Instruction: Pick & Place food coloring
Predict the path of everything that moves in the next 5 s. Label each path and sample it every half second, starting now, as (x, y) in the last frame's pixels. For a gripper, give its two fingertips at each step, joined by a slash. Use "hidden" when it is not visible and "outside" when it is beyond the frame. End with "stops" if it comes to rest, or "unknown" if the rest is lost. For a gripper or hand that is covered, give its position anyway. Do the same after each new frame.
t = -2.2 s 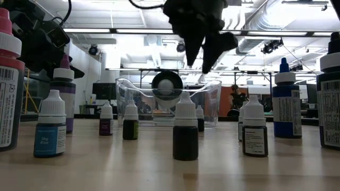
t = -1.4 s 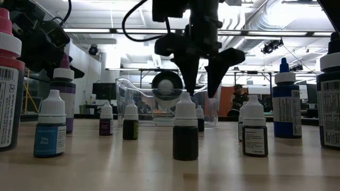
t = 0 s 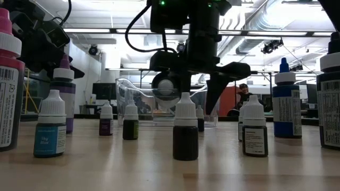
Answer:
small dark dropper bottle with white cap: (200, 119) (200, 119) (199, 119) (198, 119) (196, 119) hidden hidden hidden (195, 112) (191, 91) (177, 60)
robot's right gripper: (186, 113)/(207, 114) (189, 113)/(205, 114) (192, 114)/(204, 115) (196, 122)/(202, 123) (191, 122)/(203, 123) (178, 119)/(196, 122) (183, 120)/(197, 122) (187, 120)/(194, 121) (190, 121)/(197, 122) (186, 94)/(192, 96) (169, 53)/(174, 55)

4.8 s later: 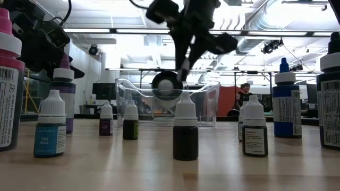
small dark dropper bottle with white cap: (184, 70) (167, 45) (172, 73) (176, 93) (180, 101) (179, 106) (174, 108) (172, 112) (171, 115) stops
robot's right gripper: (178, 70)/(183, 73) (163, 46)/(167, 48) (166, 78)/(171, 79) (182, 102)/(186, 102) (183, 106)/(187, 106) (174, 105)/(178, 105) (167, 111)/(172, 112) (167, 112)/(172, 113) (165, 111)/(176, 113) (158, 98)/(168, 100) (154, 69)/(160, 72)

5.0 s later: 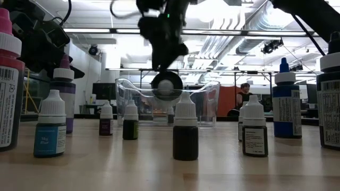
robot's right gripper: (154, 69)/(160, 72) (155, 41)/(157, 47) (166, 36)/(176, 45) (142, 65)/(160, 72) (136, 94)/(153, 96) (129, 100)/(150, 104) (117, 112)/(143, 116) (120, 113)/(144, 116) (124, 114)/(145, 117) (124, 115)/(139, 117) (127, 116)/(137, 117)

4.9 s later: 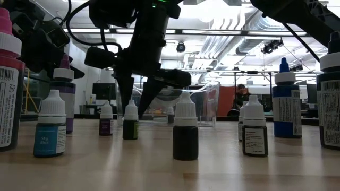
small dark dropper bottle with white cap: hidden hidden hidden hidden (147, 65) (163, 77) (178, 90) (193, 103) hidden hidden hidden
robot's right gripper: (127, 116)/(138, 117) (129, 116)/(136, 117) (129, 115)/(134, 116) (131, 97)/(137, 99) (146, 63)/(151, 64) (178, 65)/(182, 65) (187, 79)/(191, 79) (190, 100)/(194, 101) (188, 111)/(191, 111) stops

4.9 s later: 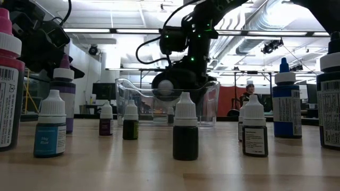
robot's right gripper: (189, 111)/(191, 111) (188, 111)/(191, 111) (188, 103)/(192, 103) (189, 61)/(192, 64) (204, 35)/(204, 41) (247, 40)/(237, 46) (256, 73)/(239, 78) (266, 104)/(244, 108) (259, 123)/(240, 125) (254, 124)/(241, 124) (249, 123)/(244, 123)

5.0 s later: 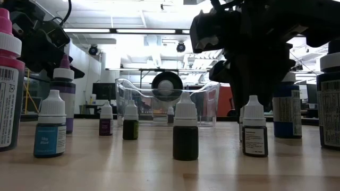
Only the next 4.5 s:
small dropper bottle with white label: (247, 123) (217, 80) (186, 38) (181, 56) hidden hidden hidden hidden hidden hidden
robot's right gripper: (249, 123)/(244, 123) (220, 68)/(217, 70) (181, 23)/(181, 26) (179, 55)/(181, 56) (179, 86)/(182, 87) (177, 105)/(180, 106) (181, 107)/(184, 107) (182, 110)/(185, 111) (179, 109)/(184, 110) (179, 109)/(183, 110)

